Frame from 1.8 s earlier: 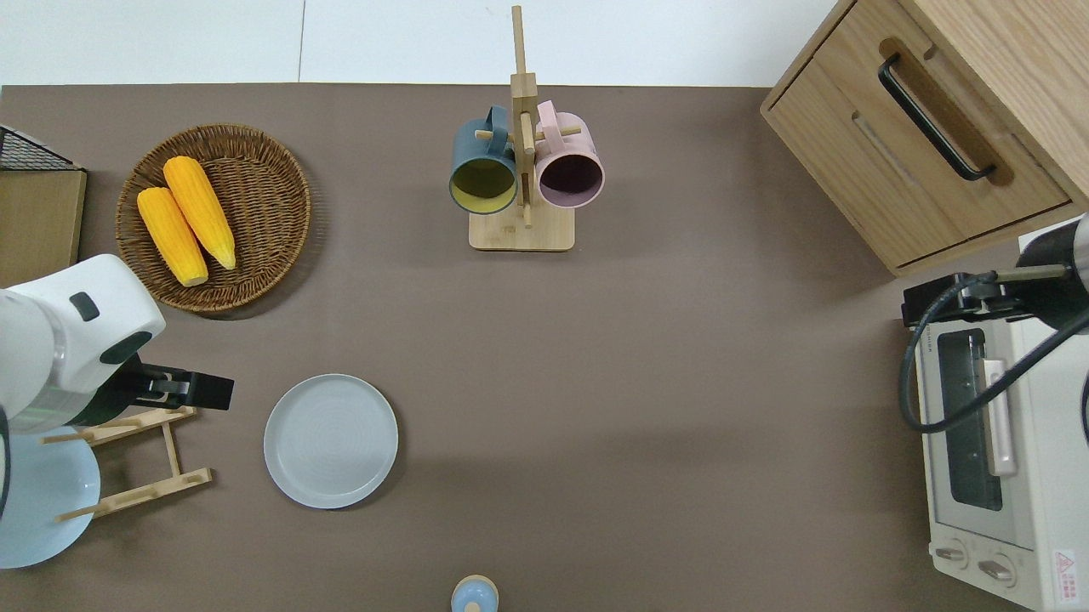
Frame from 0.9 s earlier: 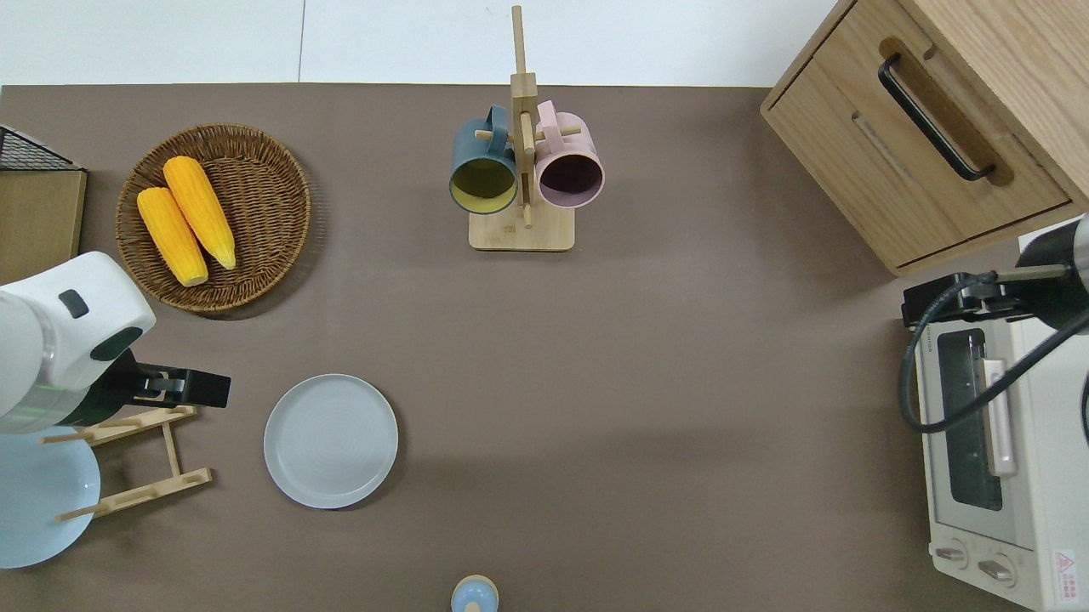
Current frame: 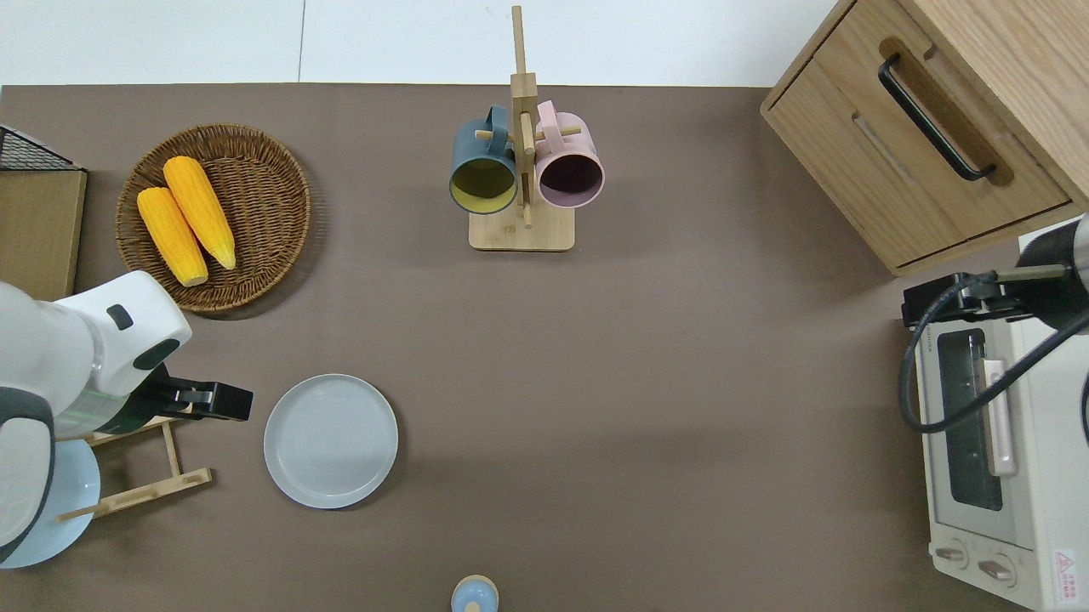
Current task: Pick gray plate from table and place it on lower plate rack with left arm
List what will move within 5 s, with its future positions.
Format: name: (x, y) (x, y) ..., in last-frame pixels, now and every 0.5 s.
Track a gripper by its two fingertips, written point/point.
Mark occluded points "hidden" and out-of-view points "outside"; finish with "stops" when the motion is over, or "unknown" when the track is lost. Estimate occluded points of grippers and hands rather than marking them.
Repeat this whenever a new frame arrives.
robot's left gripper: (242, 412)/(159, 407) (264, 423)/(187, 421) (279, 437)/(207, 436) (292, 445)/(224, 444) (301, 453)/(237, 453) (309, 450)/(247, 449) (313, 447)/(253, 447) (314, 447)/(255, 447) (291, 445)/(281, 445) (288, 444)/(285, 444) (264, 448)/(263, 448)

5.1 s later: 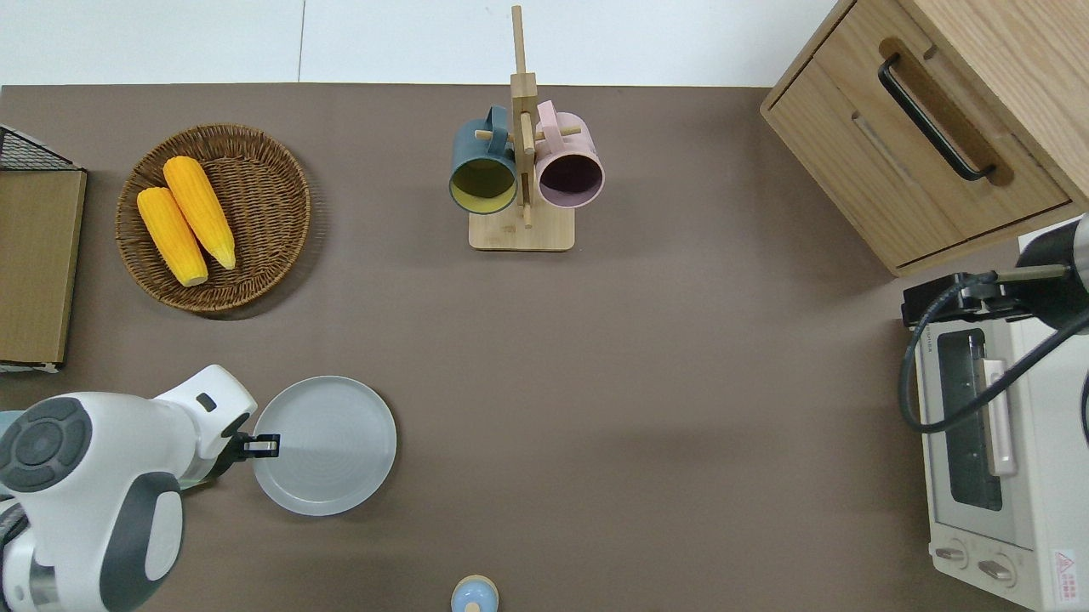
gray plate: (325, 445) (277, 455) (205, 467) (126, 489) (85, 496) hidden hidden hidden hidden hidden hidden
robot's left gripper: (257, 450)/(256, 450) (200, 461)/(199, 461) (150, 471)/(148, 471) (10, 497)/(8, 497) outside outside (32, 499)/(30, 500) (40, 496)/(38, 496) (53, 496)/(51, 496) (60, 495)/(59, 496) (83, 491)/(44, 500)

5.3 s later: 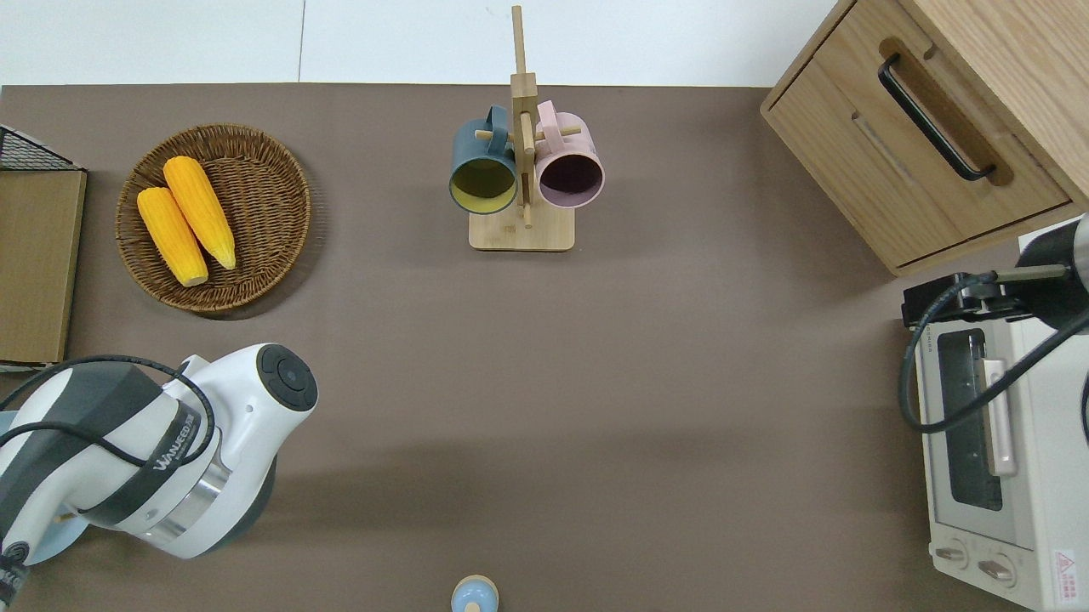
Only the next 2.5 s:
robot's left gripper: (97, 487)/(35, 501) (114, 456)/(21, 482) (144, 423)/(34, 455) (218, 410)/(110, 447) (260, 398)/(156, 411) (262, 386)/(162, 376)

